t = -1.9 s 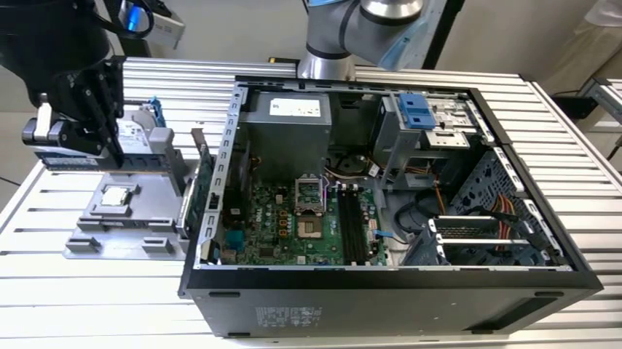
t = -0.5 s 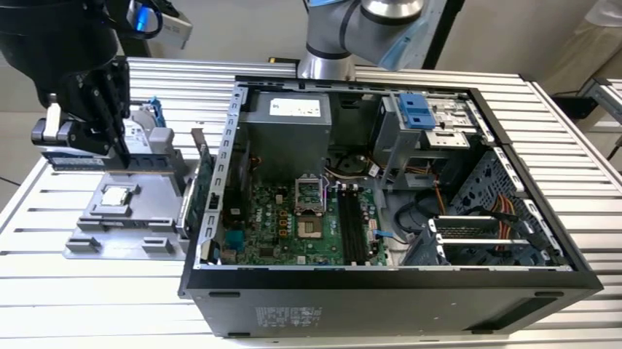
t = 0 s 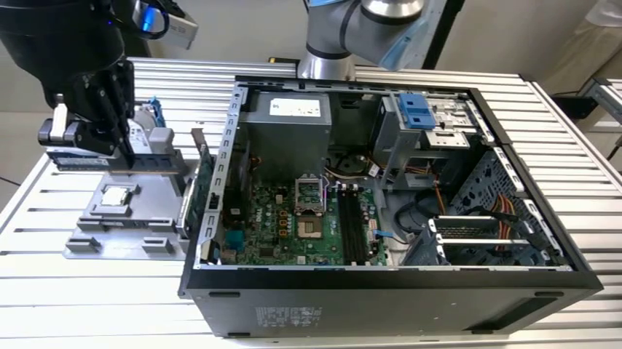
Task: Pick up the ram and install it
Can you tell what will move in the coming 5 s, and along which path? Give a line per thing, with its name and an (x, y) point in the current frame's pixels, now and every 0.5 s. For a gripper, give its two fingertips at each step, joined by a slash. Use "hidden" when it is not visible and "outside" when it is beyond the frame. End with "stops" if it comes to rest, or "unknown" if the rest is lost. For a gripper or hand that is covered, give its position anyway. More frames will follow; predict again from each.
RAM stick: (116, 162) (121, 162) (126, 162) (128, 161) (130, 159) (134, 159) (137, 158) (140, 158) (143, 158) (147, 158) (150, 158)
gripper: (127, 164)/(127, 164) (132, 164)/(132, 164) (139, 164)/(139, 164) (142, 163)/(142, 163) (142, 160)/(142, 160) (145, 160)/(145, 160) (149, 160)/(149, 160) (152, 160)/(152, 160) (155, 160)/(155, 160) (157, 160)/(157, 160) (161, 160)/(161, 160)

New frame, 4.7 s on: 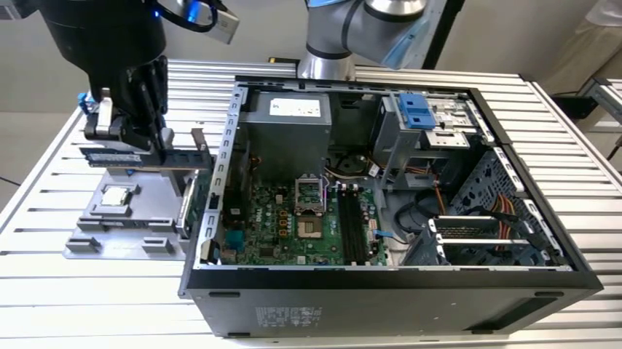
RAM stick: (148, 158) (152, 158) (156, 158) (160, 158) (164, 158) (168, 158) (171, 158) (175, 158) (178, 158) (181, 158) (184, 158)
gripper: (159, 160)/(159, 160) (162, 160)/(162, 160) (167, 160)/(167, 160) (171, 160)/(171, 160) (175, 160)/(175, 160) (179, 160)/(179, 160) (183, 160)/(183, 160) (187, 161)/(187, 161) (191, 161)/(191, 161) (194, 160)/(194, 160) (197, 161)/(197, 161)

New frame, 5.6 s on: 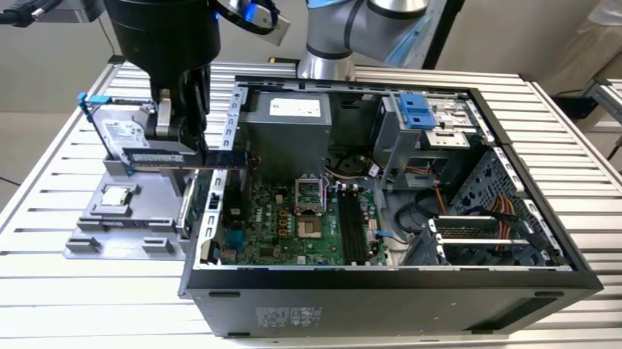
RAM stick: (187, 158) (187, 158) (189, 158) (192, 158) (195, 158) (199, 158) (203, 159) (207, 159) (210, 159) (213, 159) (216, 159)
gripper: (199, 161)/(199, 161) (199, 161)/(199, 161) (201, 161)/(201, 161) (205, 161)/(205, 161) (207, 161)/(207, 161) (211, 161)/(211, 161) (215, 161)/(215, 161) (218, 161)/(218, 161) (222, 161)/(222, 161) (224, 161)/(224, 161) (228, 161)/(228, 161)

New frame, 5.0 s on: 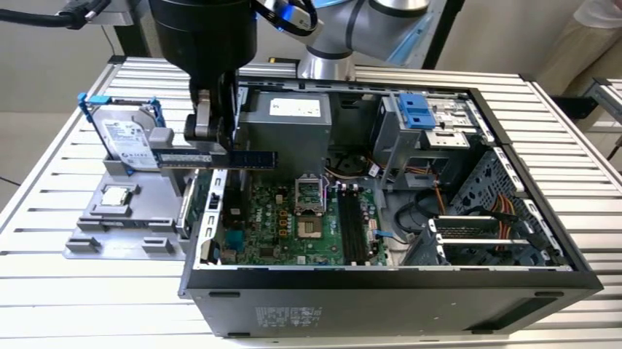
RAM stick: (216, 159) (221, 159) (225, 159) (230, 159) (234, 159) (239, 159) (243, 159) (248, 159) (253, 159) (256, 159) (258, 159)
gripper: (228, 161)/(228, 161) (232, 161)/(232, 161) (237, 161)/(237, 161) (241, 161)/(241, 161) (245, 161)/(245, 161) (250, 161)/(250, 161) (254, 161)/(254, 161) (258, 161)/(258, 161) (263, 161)/(263, 161) stops

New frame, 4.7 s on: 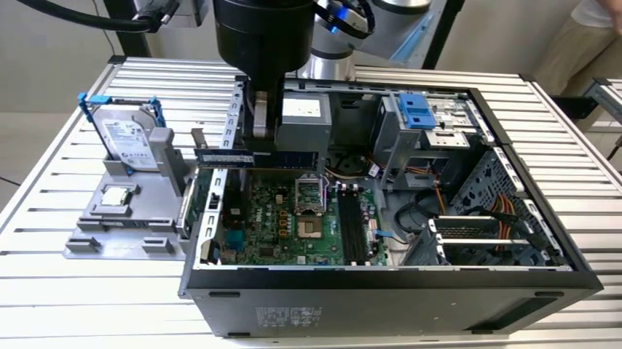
RAM stick: (258, 159) (258, 159) (260, 159) (262, 159) (264, 159) (265, 159) (266, 159) (268, 159) (270, 159) stops
gripper: (266, 161)/(266, 161) (267, 161)/(267, 161) (268, 161)/(268, 161) (272, 161)/(272, 161) (274, 161)/(274, 161) (274, 161)/(274, 161) (274, 161)/(274, 161) (277, 162)/(277, 162) (280, 162)/(280, 162) stops

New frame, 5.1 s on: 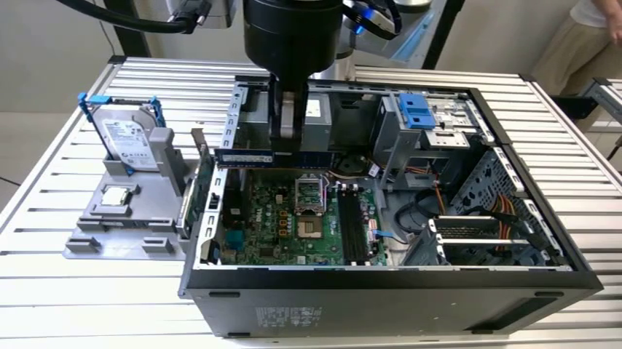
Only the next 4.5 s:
RAM stick: (275, 159) (282, 159) (289, 159) (299, 159) (310, 160) (315, 160) (319, 161) (323, 161) (328, 161) (332, 161)
gripper: (285, 162)/(285, 162) (292, 162)/(292, 162) (300, 162)/(300, 162) (310, 162)/(310, 162) (320, 162)/(320, 162) (325, 163)/(325, 163) (327, 164)/(327, 164) (329, 164)/(329, 164) (335, 164)/(335, 164) (340, 163)/(340, 163)

